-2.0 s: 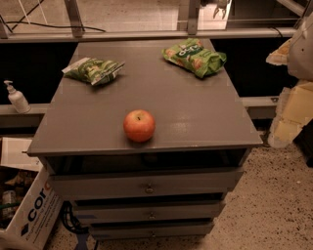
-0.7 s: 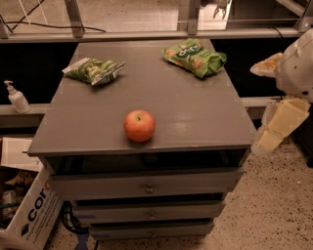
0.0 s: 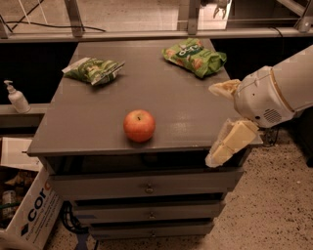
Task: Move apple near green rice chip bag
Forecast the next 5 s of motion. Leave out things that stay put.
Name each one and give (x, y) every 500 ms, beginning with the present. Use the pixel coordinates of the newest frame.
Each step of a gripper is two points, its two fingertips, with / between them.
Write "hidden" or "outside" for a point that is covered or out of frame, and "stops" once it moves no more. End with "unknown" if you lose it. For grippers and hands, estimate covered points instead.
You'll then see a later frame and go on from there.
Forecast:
red apple: (139, 126) (139, 126) (139, 126) (139, 126) (139, 126) (139, 126) (139, 126) (136, 127) (142, 122) (152, 112) (166, 97)
robot gripper: (209, 164)/(209, 88) (203, 162)/(206, 87) (188, 161)/(194, 88) (169, 160)/(179, 91) (152, 160)/(166, 94) (141, 159)/(157, 97) (129, 149)/(146, 100) (123, 138)/(135, 108) (129, 132)/(140, 103) (139, 121)/(151, 93) (152, 106)/(165, 78)

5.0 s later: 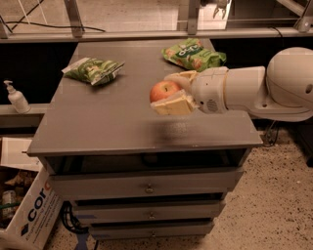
red apple: (166, 97) (168, 91) (175, 75) (179, 66) (181, 67) (191, 68) (199, 65) (204, 68) (208, 73) (208, 75) (209, 76)
robot gripper: (152, 106)/(165, 78) (154, 99)/(168, 72) (160, 82)/(176, 58) (165, 72)/(182, 49) (166, 73)/(184, 50) (177, 72)/(196, 52) (184, 69)/(204, 51) (190, 70)/(211, 54) (195, 74)/(215, 60) (194, 76)/(215, 62) (194, 76)/(216, 63)

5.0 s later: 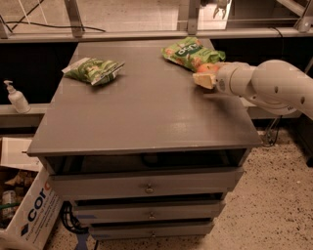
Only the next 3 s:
robot gripper: (194, 76)/(216, 63) (192, 77)/(218, 63) (187, 81)/(222, 63) (188, 83)/(233, 60) (194, 83)/(242, 53) (190, 85)/(236, 55) (193, 91)/(238, 57)

